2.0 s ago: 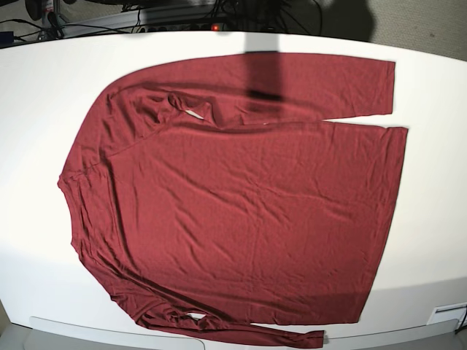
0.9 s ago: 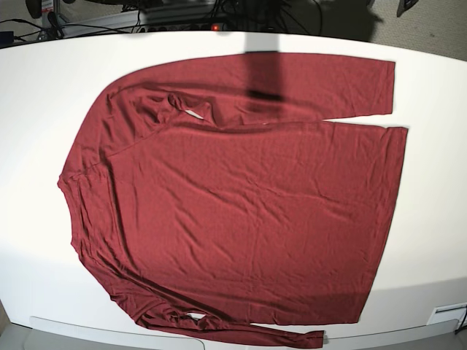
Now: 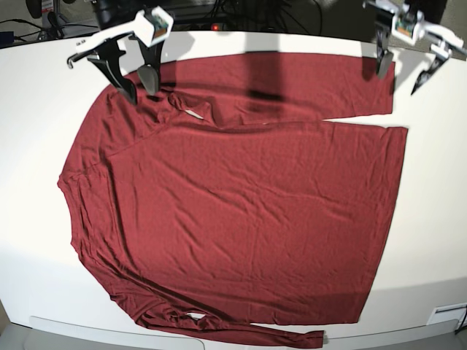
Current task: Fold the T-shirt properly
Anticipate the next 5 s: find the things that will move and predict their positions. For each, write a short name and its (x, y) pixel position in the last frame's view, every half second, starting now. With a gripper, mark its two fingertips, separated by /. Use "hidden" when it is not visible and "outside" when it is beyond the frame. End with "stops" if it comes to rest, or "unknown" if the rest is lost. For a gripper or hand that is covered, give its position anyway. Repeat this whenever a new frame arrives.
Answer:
robot's left gripper: (408, 93)/(381, 77) (426, 141)/(409, 118) (431, 151)/(422, 129) (429, 145)/(415, 127) (390, 141)/(380, 121) (414, 134)/(409, 114) (414, 132)/(410, 112) (413, 133)/(408, 114) (397, 138)/(394, 120) (417, 128)/(415, 110) (408, 122)/(408, 105)
robot's right gripper: (156, 84)/(139, 96) (131, 92)/(114, 102) (117, 83)/(101, 92) (132, 111)/(115, 121) (149, 100)/(131, 110) (163, 118)/(142, 127) (169, 131)/(147, 138) (176, 134)/(153, 140) (174, 144)/(151, 150) stops

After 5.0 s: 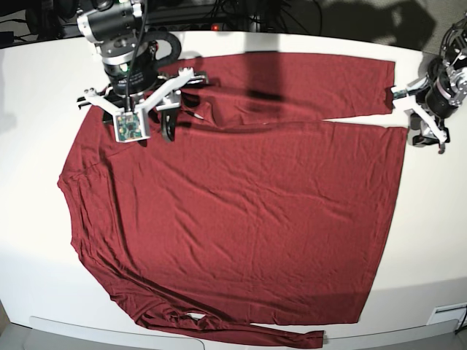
robot's left gripper: (408, 122)/(408, 105) (391, 131)/(391, 113) (384, 130)/(382, 112) (385, 131)/(383, 113) (392, 134)/(389, 118) (391, 131)/(390, 128) (391, 145)/(387, 126) (380, 151)/(375, 132) (386, 141)/(384, 134) (386, 137)/(386, 136) (387, 137)/(386, 136)
robot's right gripper: (174, 142)/(151, 148) (174, 142)/(151, 147) (174, 141)/(151, 147) (173, 141)/(151, 147) (173, 140)/(150, 146) (173, 140)/(150, 146) (173, 139)/(150, 144) (173, 139)/(150, 144) (173, 138)/(150, 144) (151, 135)/(129, 143) (175, 114)/(149, 133)

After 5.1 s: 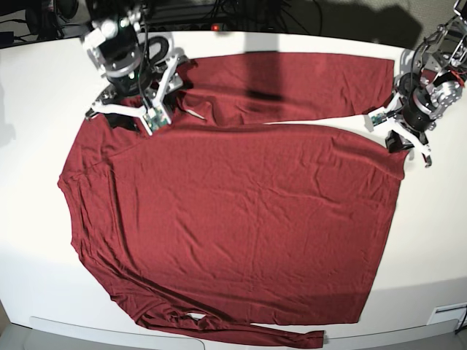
red long-sleeved T-shirt: (235, 196) (235, 196) (235, 196) (235, 196) (235, 197) (234, 199) (234, 210) (233, 214) (232, 216) stops
robot's left gripper: (387, 137)/(387, 136) (387, 137)/(387, 136) (387, 137)/(387, 136) (387, 137)/(387, 136) (392, 137)/(392, 136) (396, 151)/(396, 151) (391, 175)/(391, 175) (371, 198)/(371, 197) (370, 211)/(370, 210) (366, 229)/(366, 228) (360, 227)/(359, 226)
robot's right gripper: (175, 114)/(150, 131) (195, 122)/(170, 134) (184, 122)/(159, 131) (178, 125)/(169, 128) (175, 135)/(174, 135) (166, 157)/(165, 157) (162, 198)/(161, 198) (161, 208)/(160, 208) (153, 223)/(152, 223) (160, 229)/(159, 229) (159, 237)/(159, 237)

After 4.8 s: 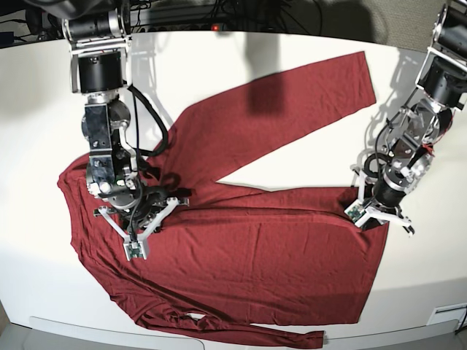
robot's left gripper: (359, 227)/(359, 227) (360, 233)/(359, 233) (361, 236)/(361, 235) (353, 225)/(352, 225) (355, 229)/(355, 228) (355, 233)/(354, 232) (371, 254)/(364, 245) (387, 252)/(379, 244) (386, 213)/(377, 204) (383, 108)/(376, 99) (371, 84)/(364, 74)
robot's right gripper: (161, 235)/(160, 235) (159, 237)/(158, 238) (158, 245)/(157, 245) (159, 232)/(158, 232) (158, 238)/(158, 238) (165, 251)/(145, 255) (165, 248)/(145, 252) (180, 225)/(161, 233) (143, 171)/(128, 189) (134, 127)/(124, 147) (161, 112)/(157, 135)

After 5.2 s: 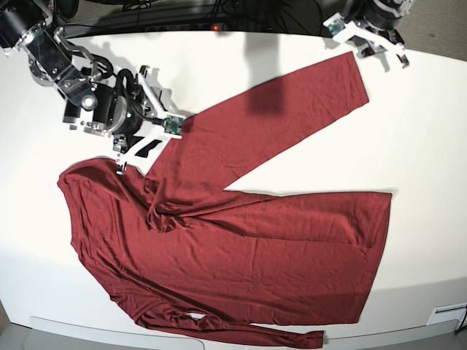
robot's left gripper: (360, 55)/(354, 44) (337, 54)/(328, 41) (336, 46)/(329, 33) (341, 53)/(333, 41) (355, 49)/(346, 36) (325, 61)/(315, 48) (322, 56)/(314, 44) (337, 60)/(331, 52) (343, 58)/(343, 58) (346, 58)/(346, 58) (323, 80)/(314, 64)
robot's right gripper: (163, 115)/(159, 137) (170, 113)/(166, 139) (171, 112)/(166, 141) (172, 112)/(167, 141) (172, 112)/(167, 141) (172, 112)/(167, 141) (172, 112)/(167, 141) (172, 112)/(167, 141) (185, 112)/(181, 142) (176, 111)/(171, 143) (176, 110)/(171, 143)

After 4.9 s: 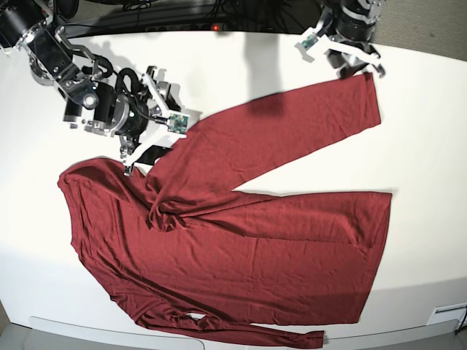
robot's left gripper: (333, 75)/(324, 60) (364, 90)/(359, 75) (355, 94)/(350, 81) (362, 90)/(359, 80) (388, 95)/(385, 84) (409, 71)/(405, 58) (393, 133)/(377, 123) (397, 121)/(383, 118) (385, 120)/(384, 120) (387, 124)/(386, 124) (387, 125)/(386, 125)
robot's right gripper: (176, 110)/(171, 143) (176, 110)/(171, 143) (176, 110)/(171, 143) (172, 110)/(167, 143) (173, 110)/(167, 142) (173, 111)/(168, 143) (173, 108)/(163, 139) (212, 110)/(199, 140) (222, 110)/(209, 141) (224, 150)/(201, 174) (164, 177)/(136, 192)

